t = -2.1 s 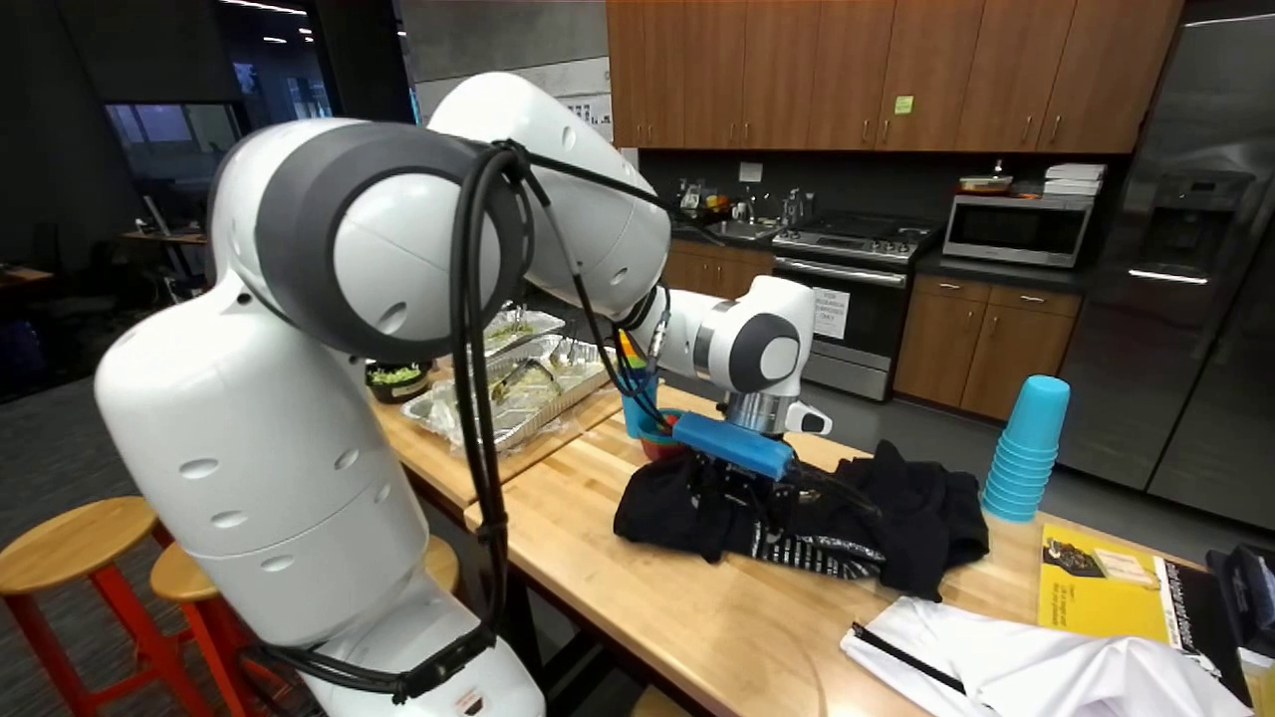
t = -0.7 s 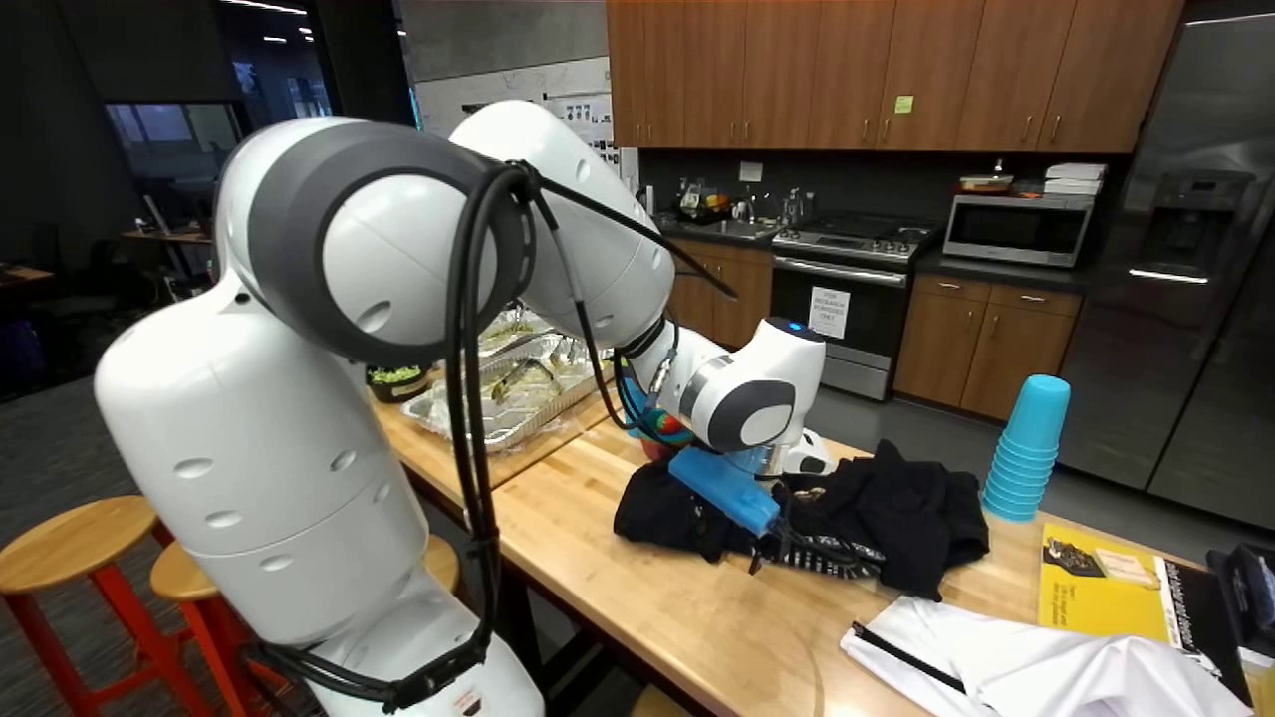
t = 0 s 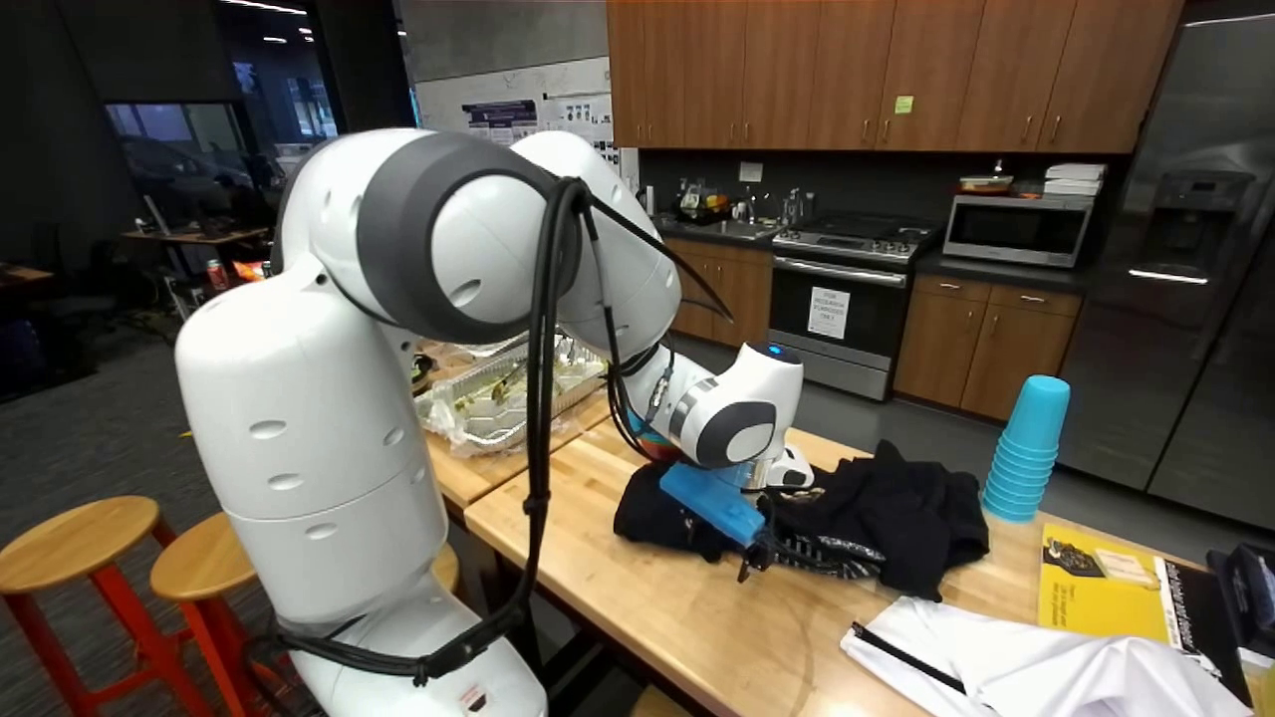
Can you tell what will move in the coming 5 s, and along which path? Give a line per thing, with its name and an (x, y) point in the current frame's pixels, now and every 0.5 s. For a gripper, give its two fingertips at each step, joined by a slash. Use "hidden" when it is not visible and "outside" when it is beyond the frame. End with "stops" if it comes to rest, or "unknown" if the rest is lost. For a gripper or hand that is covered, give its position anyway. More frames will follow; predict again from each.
gripper: (741, 579)/(695, 544) (728, 573)/(700, 552) (712, 560)/(711, 559) (721, 561)/(708, 551) (735, 558)/(699, 532) (741, 554)/(697, 522) (733, 562)/(696, 535) (720, 556)/(708, 547) (705, 546)/(702, 544) (687, 516)/(684, 515) (688, 514)/(684, 512)

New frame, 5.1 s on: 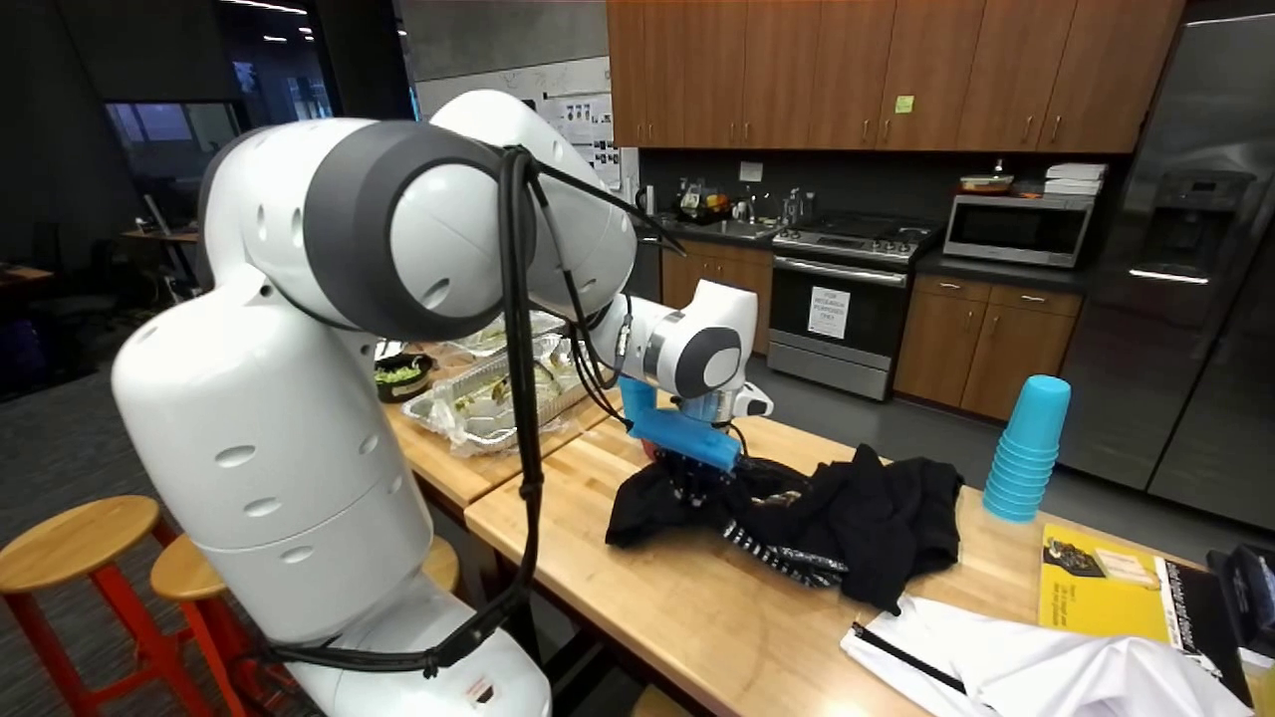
gripper: (688, 516)/(685, 514) (696, 533)/(681, 527) (694, 536)/(685, 533) (714, 555)/(680, 542) (723, 567)/(670, 544) (721, 575)/(670, 550) (723, 577)/(679, 554) (696, 574)/(681, 563) (684, 562)/(683, 561) (685, 538)/(684, 538) (668, 487)/(667, 486)

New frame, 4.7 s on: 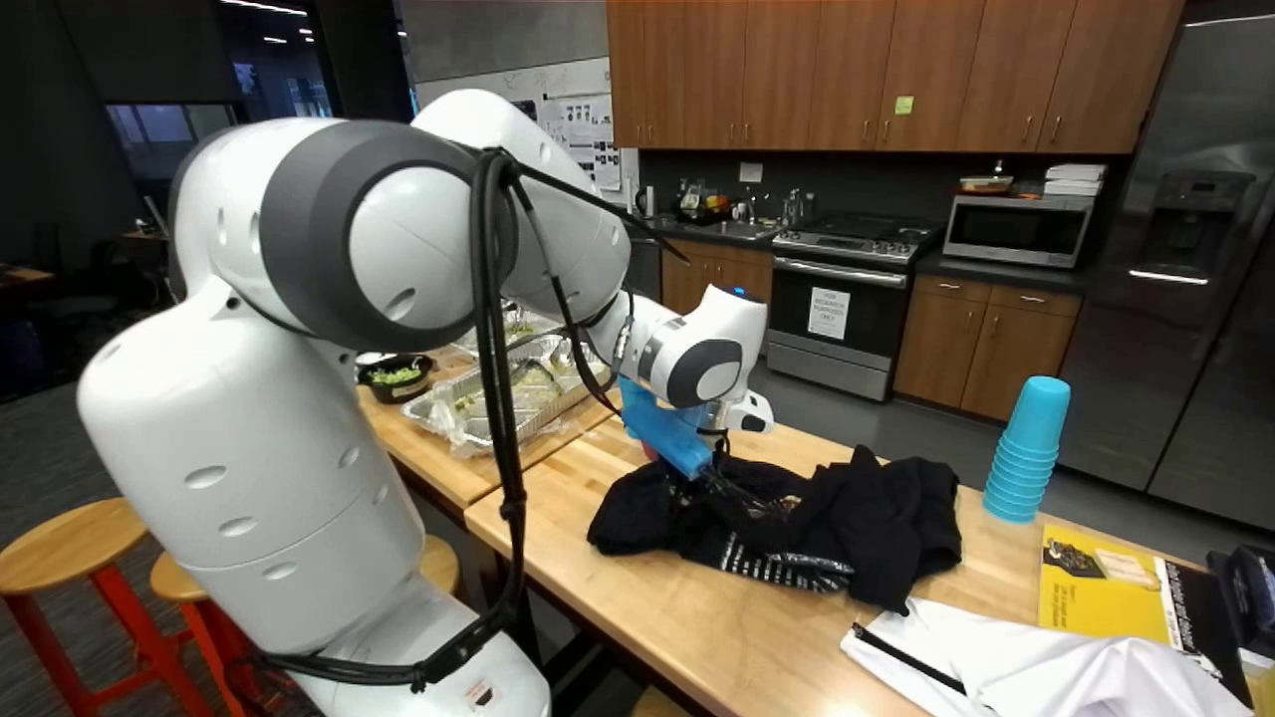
gripper: (678, 512)/(677, 511) (661, 469)/(661, 469) (646, 431)/(646, 430) (628, 422)/(627, 421) (639, 433)/(639, 432) (652, 454)/(638, 448) (666, 450)/(629, 443) (661, 472)/(613, 465) (649, 522)/(599, 511) (639, 523)/(589, 512) (651, 532)/(604, 514)

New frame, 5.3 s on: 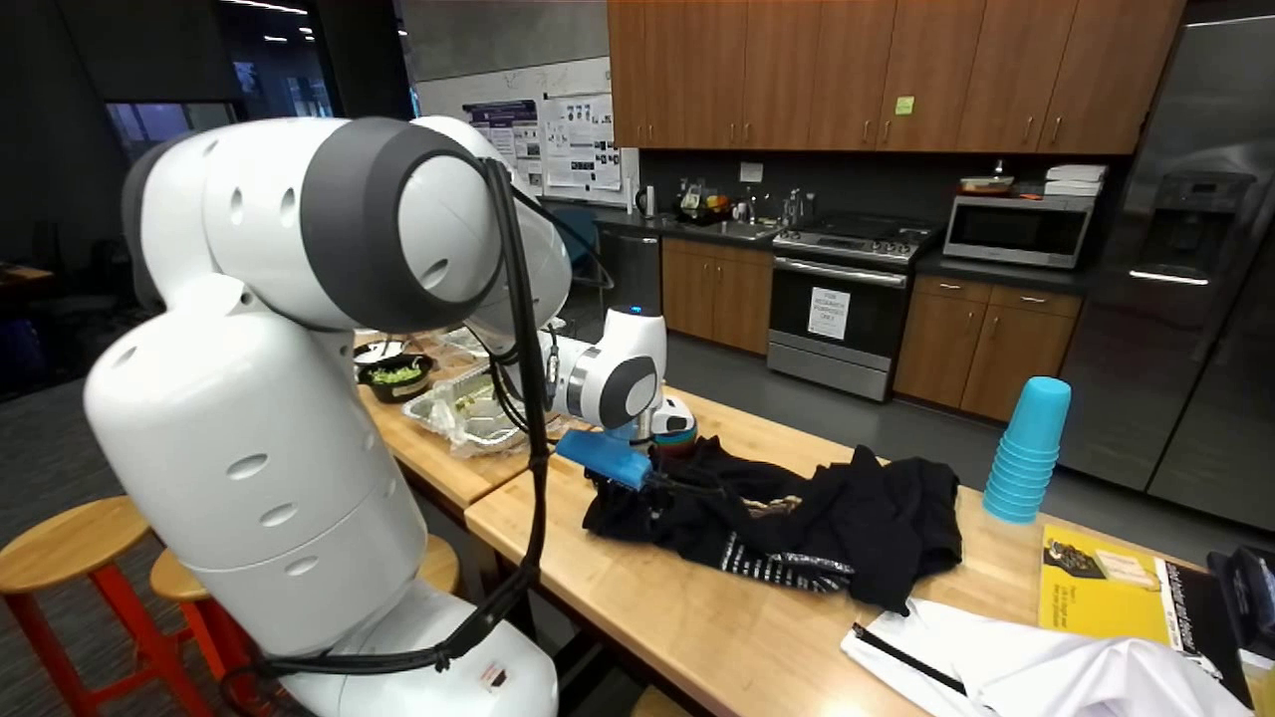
gripper: (650, 526)/(605, 505) (644, 515)/(600, 495) (644, 510)/(601, 492) (630, 526)/(589, 513) (605, 517)/(588, 513) (624, 514)/(591, 509) (636, 514)/(592, 510) (626, 518)/(596, 515) (618, 516)/(612, 515) (615, 496)/(610, 495) (653, 465)/(648, 464)

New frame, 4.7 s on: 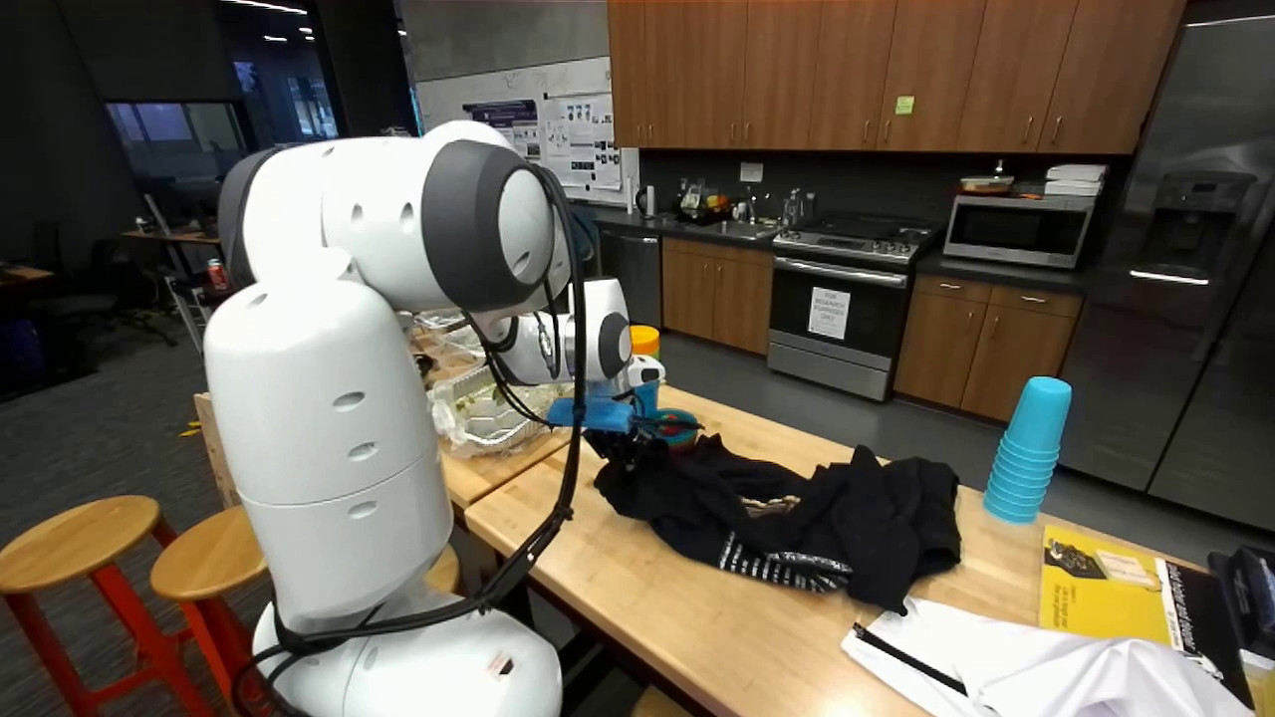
black sweatshirt with white print: (789, 518) (810, 518) (829, 518) (839, 517) (852, 517) (865, 520) stops
gripper: (628, 481)/(623, 480) (682, 456)/(677, 455) (760, 451)/(754, 449) (823, 459)/(816, 456) (880, 485)/(874, 482) (930, 516)/(923, 512) (942, 555)/(935, 551) (950, 591)/(931, 581) (947, 534)/(900, 515) (924, 478)/(867, 460) (966, 492)/(897, 490)

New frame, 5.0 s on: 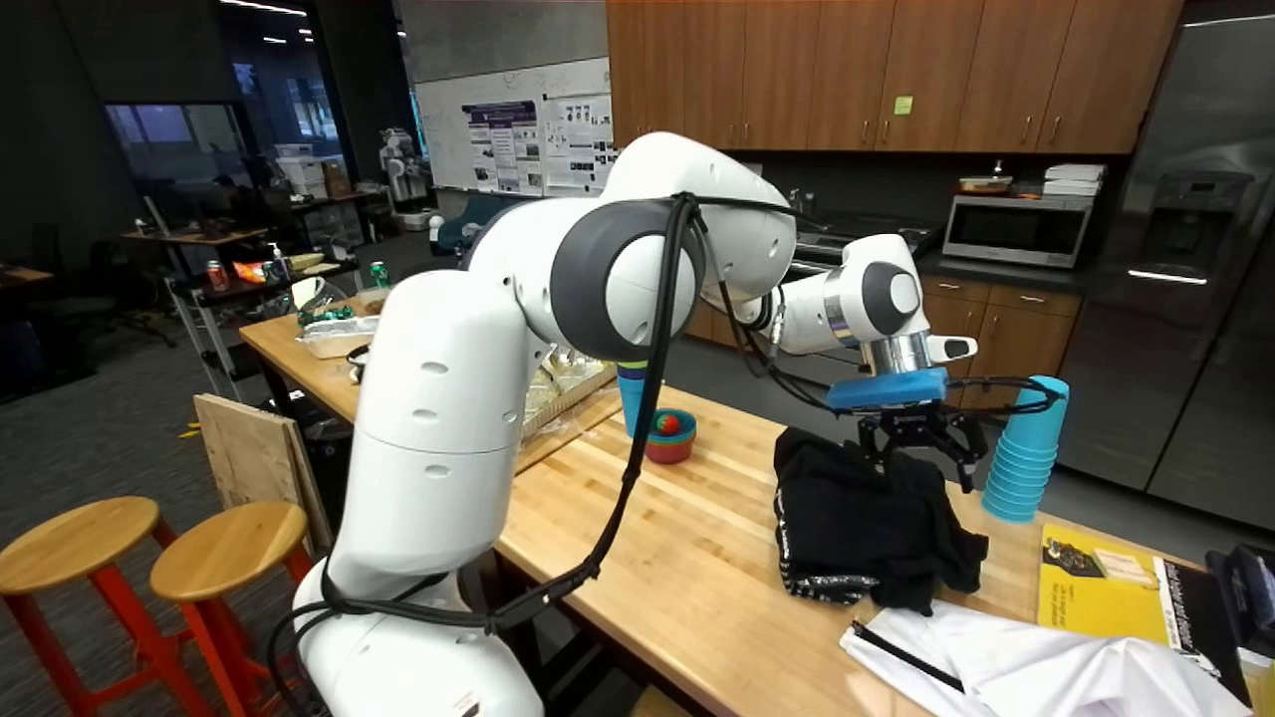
gripper: (966, 492)/(897, 490) (985, 494)/(914, 498) (991, 504)/(922, 508) (994, 527)/(923, 524) (995, 507)/(927, 506) (978, 545)/(910, 535) (989, 554)/(922, 541) (984, 551)/(919, 535) (973, 556)/(920, 540) (959, 548)/(943, 543) (960, 537)/(951, 534)

